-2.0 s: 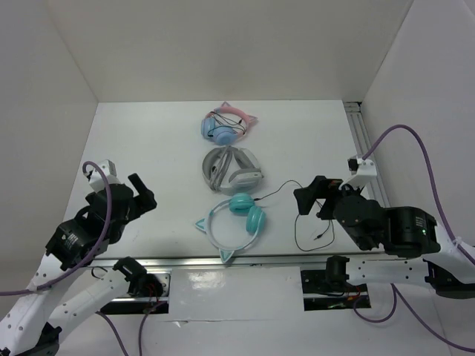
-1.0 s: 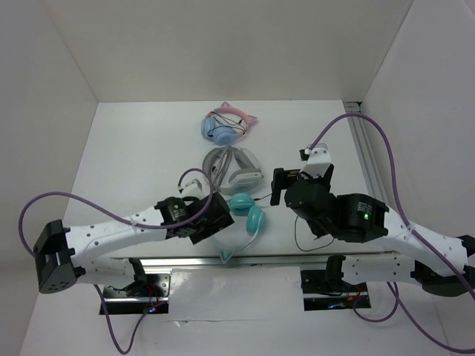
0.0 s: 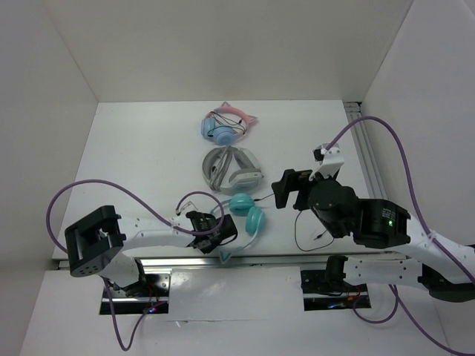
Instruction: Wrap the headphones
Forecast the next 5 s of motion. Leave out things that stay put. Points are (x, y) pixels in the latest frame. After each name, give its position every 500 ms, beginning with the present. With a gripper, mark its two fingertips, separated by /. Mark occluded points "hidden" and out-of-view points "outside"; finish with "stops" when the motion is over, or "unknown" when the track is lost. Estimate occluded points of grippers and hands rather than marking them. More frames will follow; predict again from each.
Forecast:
teal cat-ear headphones with black cable: (235, 224) (218, 233) (190, 187) (154, 169) (141, 170) (151, 159) (206, 188) (232, 217) (228, 221) (215, 219) (216, 224)
robot's left gripper: (212, 244)/(214, 242) (193, 252)/(194, 251) (163, 203)/(164, 203) (121, 181)/(122, 180) (109, 184)/(111, 183) (109, 173)/(111, 172) (172, 171)/(174, 171) (206, 188)/(207, 189) (205, 193)/(206, 195) (190, 192)/(191, 193) (190, 195)/(191, 196)
robot's right gripper: (273, 183)/(303, 179) (272, 184)/(301, 178) (246, 193)/(267, 169) (227, 172)/(245, 158) (244, 159)/(244, 159) (250, 163)/(250, 163) (259, 159)/(259, 159) (253, 165)/(253, 165) (245, 173)/(245, 173) (243, 175)/(243, 175) (229, 184)/(229, 184)

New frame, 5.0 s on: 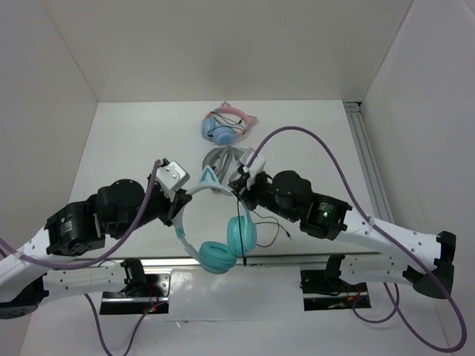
teal cat-ear headphones with black cable: (216, 224) (217, 218) (200, 194) (180, 161) (166, 148) (172, 156) (183, 180) (199, 213) (201, 223) (199, 227) (203, 204)
robot's left gripper: (190, 195)/(191, 196) (191, 194)/(192, 194) (171, 178)/(171, 178) (145, 164)/(147, 163) (135, 159)/(136, 159) (131, 168)/(132, 167) (142, 179)/(143, 179) (173, 199)/(174, 200) (177, 202)/(178, 203) (172, 205)/(173, 205) (160, 195)/(161, 196)
robot's right gripper: (229, 184)/(229, 184) (210, 199)/(213, 193) (204, 215)/(206, 209) (200, 241)/(200, 241) (187, 259)/(187, 259) (176, 271)/(176, 271) (197, 246)/(197, 246) (217, 203)/(217, 203) (237, 170)/(237, 170) (244, 158)/(245, 157) (241, 165)/(241, 165)

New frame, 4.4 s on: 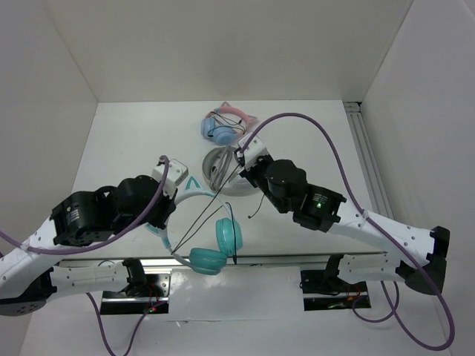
teal cat-ear headphones with black cable: (199, 230) (202, 208) (206, 185) (209, 164) (207, 160) (192, 154) (174, 146) (182, 156) (198, 196) (202, 226) (204, 239)
robot's left gripper: (173, 205)/(174, 206) (161, 196)/(162, 197) (159, 174)/(160, 174) (168, 156)/(169, 156) (166, 154)/(168, 154) (154, 154)/(155, 154) (133, 154)/(134, 153) (143, 158)/(144, 158) (172, 185)/(173, 186) (183, 205)/(184, 205) (189, 213)/(190, 214)
robot's right gripper: (245, 155)/(246, 155) (244, 164)/(244, 164) (226, 191)/(227, 190) (220, 195)/(221, 194) (221, 197)/(222, 196) (218, 204)/(219, 203) (196, 244)/(197, 242) (189, 254)/(190, 251) (205, 237)/(206, 235) (220, 226)/(221, 225) (232, 220)/(233, 219)

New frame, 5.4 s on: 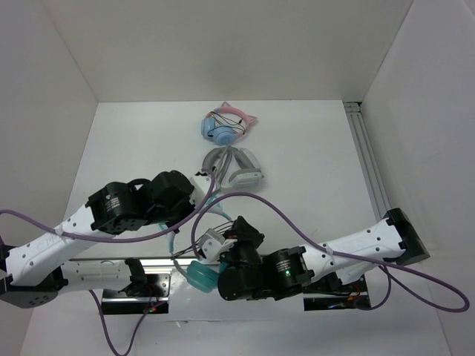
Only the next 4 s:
teal cat-ear headphones with black cable: (203, 243) (203, 244) (201, 240) (203, 210) (176, 155) (147, 137) (142, 135) stops
robot's left gripper: (188, 214)/(189, 215) (190, 213)/(191, 214) (185, 213)/(186, 214) (181, 191)/(182, 191) (146, 155)/(147, 155) (120, 139)/(121, 138) (119, 150)/(123, 147) (101, 149)/(115, 131) (108, 168)/(134, 164)
robot's right gripper: (236, 219)/(238, 216) (245, 219)/(253, 209) (248, 224)/(268, 203) (248, 208)/(279, 190) (244, 209)/(276, 192) (228, 227)/(255, 208) (229, 233)/(257, 216) (221, 242)/(249, 224) (248, 221)/(279, 208)

